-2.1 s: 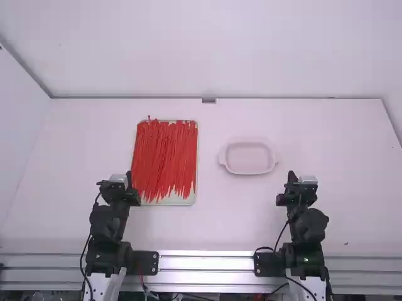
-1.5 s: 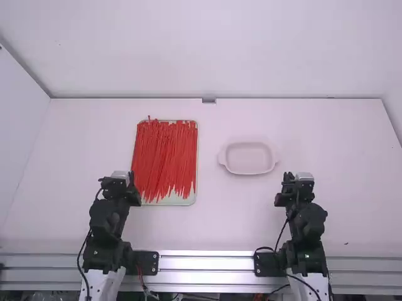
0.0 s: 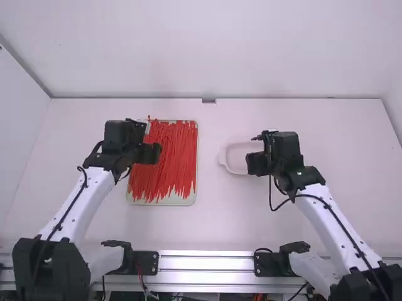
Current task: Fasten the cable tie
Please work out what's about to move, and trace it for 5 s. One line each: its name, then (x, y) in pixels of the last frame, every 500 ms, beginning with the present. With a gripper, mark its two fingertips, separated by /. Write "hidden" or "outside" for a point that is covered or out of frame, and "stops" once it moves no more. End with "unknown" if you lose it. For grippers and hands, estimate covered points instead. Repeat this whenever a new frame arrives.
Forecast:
robot's left gripper: (140, 146)/(162, 149) (144, 139)/(168, 142) (141, 126)/(166, 130) (143, 120)/(167, 123) (146, 127)/(164, 128) (153, 130)/(160, 130) (153, 131)/(160, 132) (154, 130)/(161, 130) (154, 133)/(161, 134) stops
robot's right gripper: (246, 157)/(270, 153) (231, 158)/(256, 152) (229, 155)/(254, 149) (226, 157)/(251, 150) (226, 158)/(251, 151) (227, 159)/(251, 153) (227, 160)/(251, 153) (226, 158)/(251, 151) stops

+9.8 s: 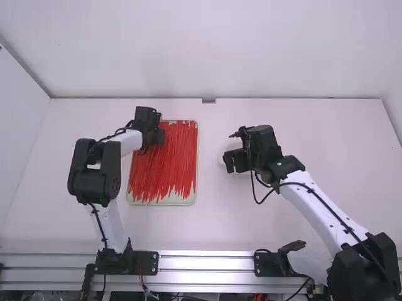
red cable tie: (148, 157) (148, 157) (148, 157) (148, 157) (148, 157) (148, 157) (148, 157) (149, 156) (147, 151) (153, 147) (164, 144)
robot's left gripper: (154, 135)/(162, 136) (155, 133)/(159, 134) (155, 137)/(160, 137) (158, 138)/(158, 138) (156, 137)/(160, 138) (158, 138)/(159, 138) (158, 138)/(159, 138) (158, 128)/(158, 128) (151, 110)/(151, 110) (137, 115)/(138, 115) (153, 113)/(154, 113)
robot's right gripper: (224, 157)/(248, 150) (224, 157)/(248, 150) (224, 157)/(248, 150) (224, 158)/(249, 150) (224, 158)/(249, 151) (224, 158)/(249, 151) (224, 158)/(249, 151) (224, 158)/(249, 151) (224, 157)/(248, 150) (222, 155)/(246, 148) (211, 149)/(233, 139)

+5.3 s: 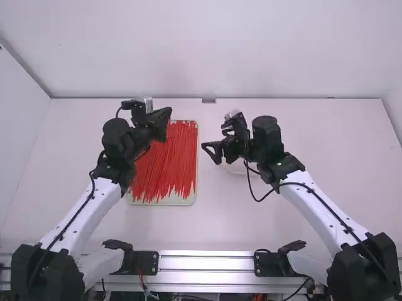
red cable tie: (171, 142) (188, 142) (193, 142) (196, 143) (199, 143) (202, 143) (216, 137) (215, 138) (209, 139) (202, 140) (200, 142)
robot's left gripper: (170, 109)/(170, 109) (188, 108)/(188, 109) (194, 109)/(194, 109) (200, 111)/(201, 112) (197, 109)/(198, 109) (194, 107)/(199, 109) (184, 98)/(202, 112) (195, 100)/(204, 133) (199, 103)/(200, 136) (204, 114)/(204, 134) (203, 116)/(203, 121)
robot's right gripper: (203, 144)/(222, 131) (192, 143)/(210, 127) (185, 145)/(201, 130) (190, 140)/(196, 134) (193, 137)/(195, 135) (196, 135)/(196, 135) (212, 130)/(212, 130) (217, 130)/(217, 130) (203, 135)/(203, 135) (198, 135)/(198, 135) (196, 136)/(196, 136)

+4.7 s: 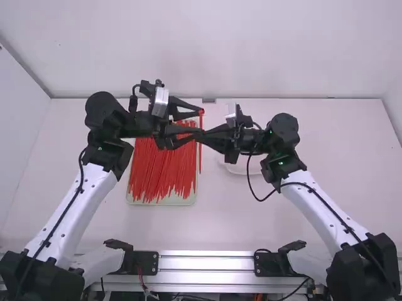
red cable tie: (200, 142) (200, 142) (200, 141) (193, 134) (188, 133) (189, 140) (191, 144) (196, 144) stops
robot's left gripper: (203, 111)/(204, 131) (204, 119)/(204, 120) (202, 111)/(202, 111) (190, 93)/(190, 93) (189, 99)/(189, 99) (190, 104)/(190, 104) (190, 105)/(190, 105) (194, 105)/(194, 105) (196, 104)/(196, 104) stops
robot's right gripper: (196, 136)/(196, 136) (196, 136)/(196, 136) (196, 149)/(196, 130) (207, 167)/(205, 135) (213, 164)/(215, 133) (203, 173)/(200, 141) (198, 174)/(191, 154) (196, 169)/(194, 164) stops

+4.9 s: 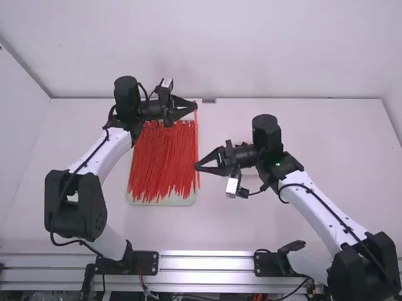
red cable tie: (197, 144) (198, 140) (199, 136) (198, 127) (196, 124) (193, 127) (192, 129) (192, 127) (192, 126) (192, 124) (193, 122)
robot's left gripper: (197, 106)/(197, 106) (199, 106)/(199, 106) (199, 109)/(199, 109) (199, 109)/(199, 109) (196, 106)/(196, 106) (193, 108)/(193, 108) (193, 111)/(193, 111) stops
robot's right gripper: (195, 167)/(195, 167) (196, 163)/(196, 163) (199, 160)/(199, 160) (197, 135)/(197, 135) (196, 124)/(196, 124) (190, 134)/(190, 134) (190, 131)/(190, 131) (191, 127)/(191, 127) (191, 124)/(191, 124) (191, 120)/(191, 120) (191, 117)/(191, 117)

